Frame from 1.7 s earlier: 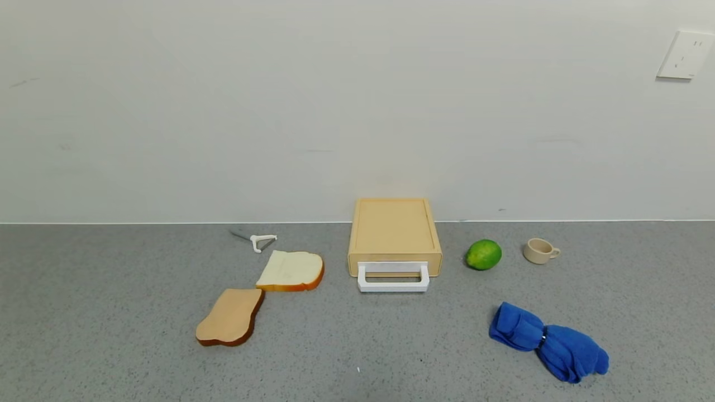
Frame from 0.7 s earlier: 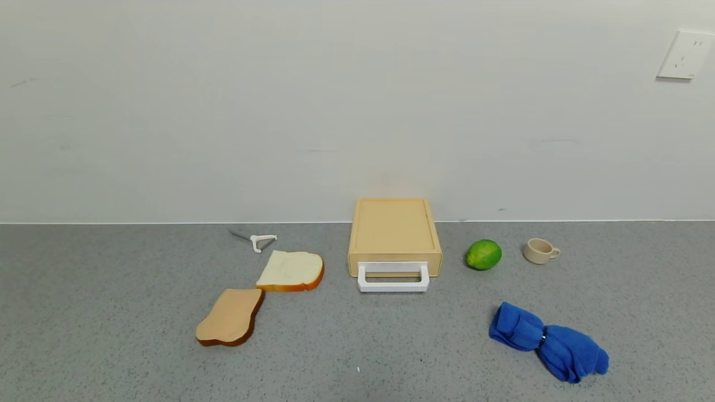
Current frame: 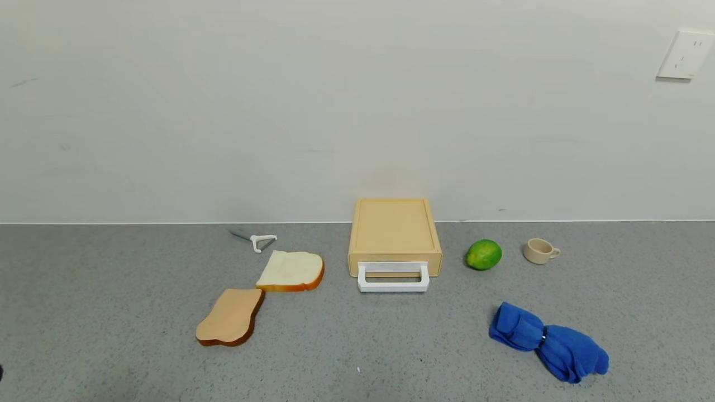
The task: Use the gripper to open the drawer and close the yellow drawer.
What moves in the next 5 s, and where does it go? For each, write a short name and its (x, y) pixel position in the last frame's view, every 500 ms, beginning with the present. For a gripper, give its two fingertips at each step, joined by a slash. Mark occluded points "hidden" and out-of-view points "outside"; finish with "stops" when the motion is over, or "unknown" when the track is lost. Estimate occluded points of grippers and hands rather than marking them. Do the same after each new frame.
robot's left gripper: outside/(19, 369) (62, 204)/(143, 205) (230, 196)/(291, 190) (319, 236)/(373, 230) (349, 256)/(399, 254) (367, 270)/(415, 272) (372, 271)/(419, 272) (373, 274)/(419, 274) (372, 277)/(417, 278) (371, 281)/(416, 282) (368, 291)/(415, 294)

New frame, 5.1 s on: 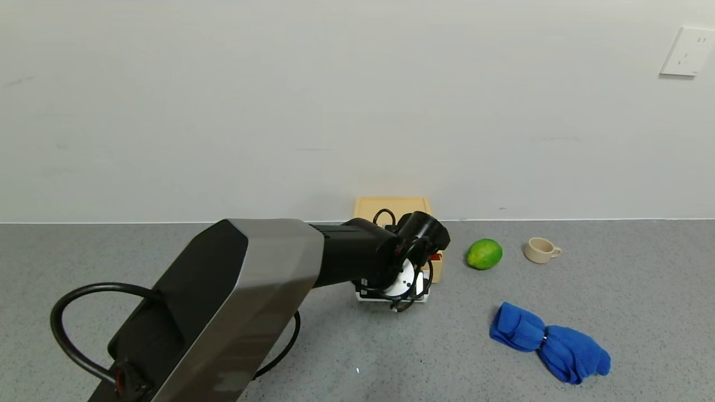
yellow drawer with white handle: (394, 252) (393, 262) (394, 271) (394, 280) (394, 289) (394, 302) (395, 307) stops
robot's left gripper: (368, 292)/(415, 296) (363, 311)/(412, 312) (364, 324)/(415, 325) (363, 334)/(416, 335) (361, 350)/(416, 349) (359, 365)/(417, 366) (362, 366)/(422, 366) (358, 344)/(423, 345) (327, 291)/(400, 293) (274, 264)/(337, 264) (245, 245)/(296, 246)

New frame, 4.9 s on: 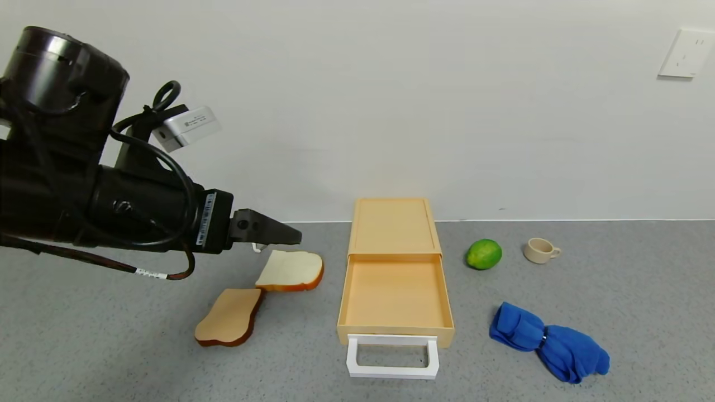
robot's left gripper: (252, 242)/(303, 243) (239, 251)/(290, 252) (239, 254)/(290, 256) (244, 255)/(299, 258) (268, 273)/(336, 269) (313, 304)/(382, 302) (341, 336)/(409, 335) (348, 365)/(416, 361) (357, 388)/(425, 387) (361, 397)/(427, 399) (357, 400)/(421, 400)

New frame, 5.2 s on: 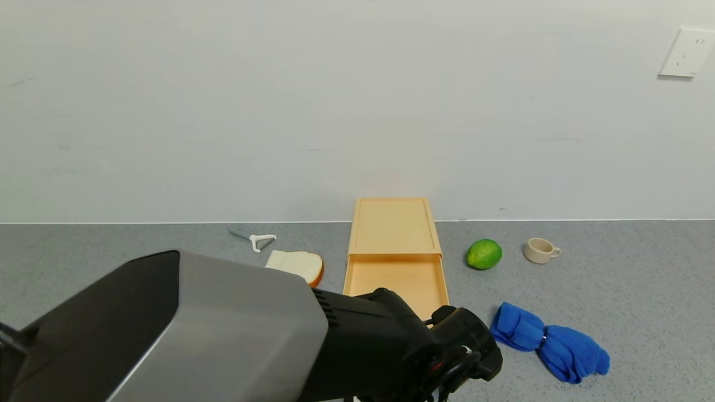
yellow drawer with white handle: (395, 308) (395, 308) (395, 308) (395, 305) (395, 297) (395, 291) (395, 284) (395, 276) (395, 269) (394, 266) (394, 259)
robot's left gripper: (358, 401)/(421, 400) (357, 394)/(418, 394) (359, 383)/(418, 381) (358, 375)/(417, 373) (364, 364)/(422, 362) (367, 354)/(424, 354) (365, 346)/(420, 347) (369, 331)/(423, 334) (370, 322)/(423, 324) (370, 319)/(422, 322) (369, 312)/(419, 314)

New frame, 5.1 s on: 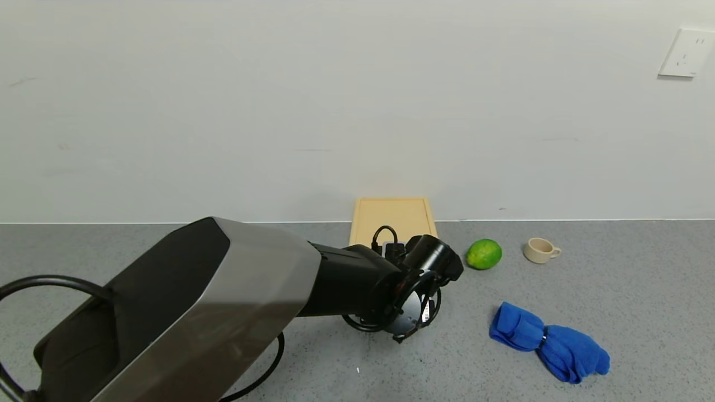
robot's left gripper: (368, 309)/(418, 311) (366, 297)/(414, 298) (365, 292)/(412, 293) (364, 291)/(411, 292) (355, 285)/(407, 288) (337, 257)/(397, 262) (286, 240)/(352, 249) (194, 246)/(260, 263) (24, 298)/(78, 337) outside outside

